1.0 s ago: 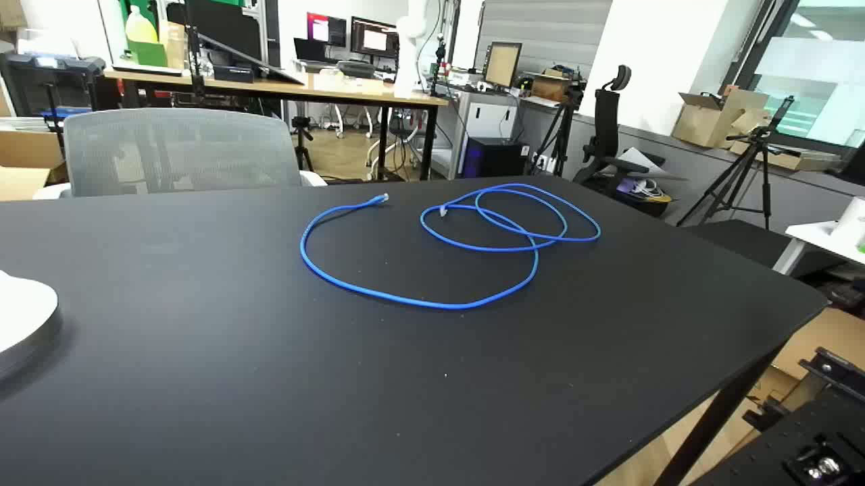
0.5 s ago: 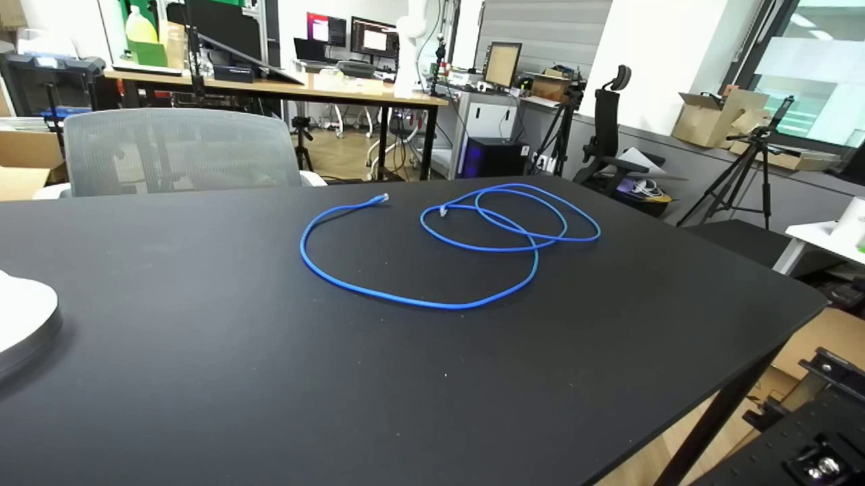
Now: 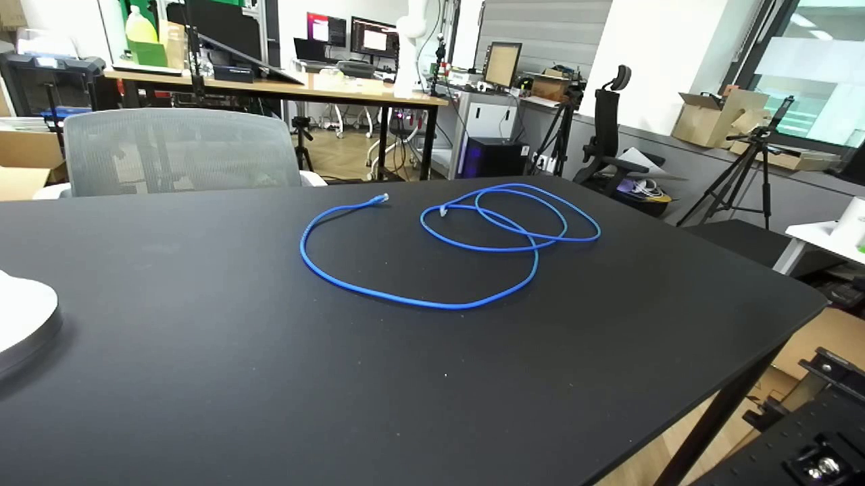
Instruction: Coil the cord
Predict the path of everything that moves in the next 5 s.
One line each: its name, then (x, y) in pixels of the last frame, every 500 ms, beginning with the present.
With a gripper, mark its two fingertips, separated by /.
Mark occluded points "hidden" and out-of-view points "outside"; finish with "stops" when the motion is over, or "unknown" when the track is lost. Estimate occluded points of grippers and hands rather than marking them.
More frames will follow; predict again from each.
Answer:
black robot gripper: outside outside outside outside (673, 77)/(723, 78) (647, 92)/(695, 92) (623, 103)/(669, 104) (555, 158)/(592, 162) (528, 175)/(564, 178) (530, 194)/(565, 195) (512, 216)/(546, 213)

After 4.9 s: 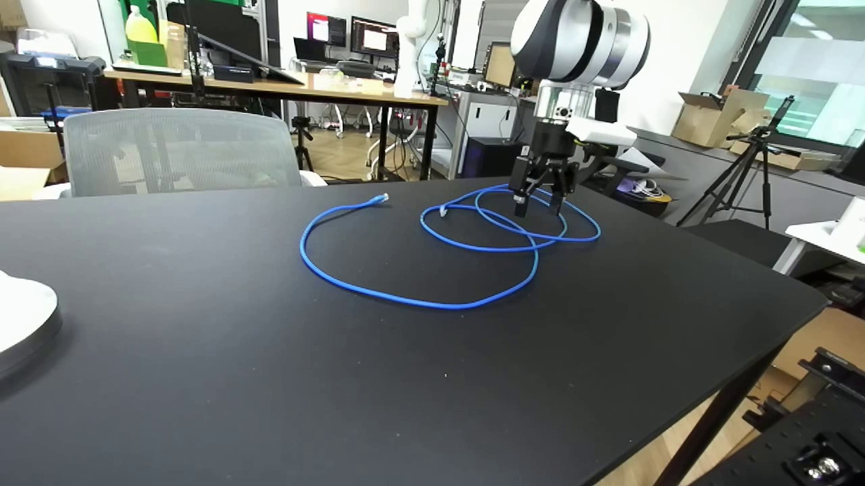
blue ethernet cable: (459, 243) (459, 243) (459, 243) (459, 243) (459, 243) (455, 242) (436, 229) (417, 223) (408, 230) (408, 239) (408, 243)
black robot gripper: (519, 216)/(554, 213) (493, 218)/(527, 212) (488, 220)/(520, 215) (490, 225)/(510, 220) (491, 227)/(501, 223) (486, 219)/(493, 217) (438, 170)/(445, 168) (391, 149)/(399, 148) (370, 177)/(381, 176) (377, 215)/(392, 212) (389, 223)/(416, 219)

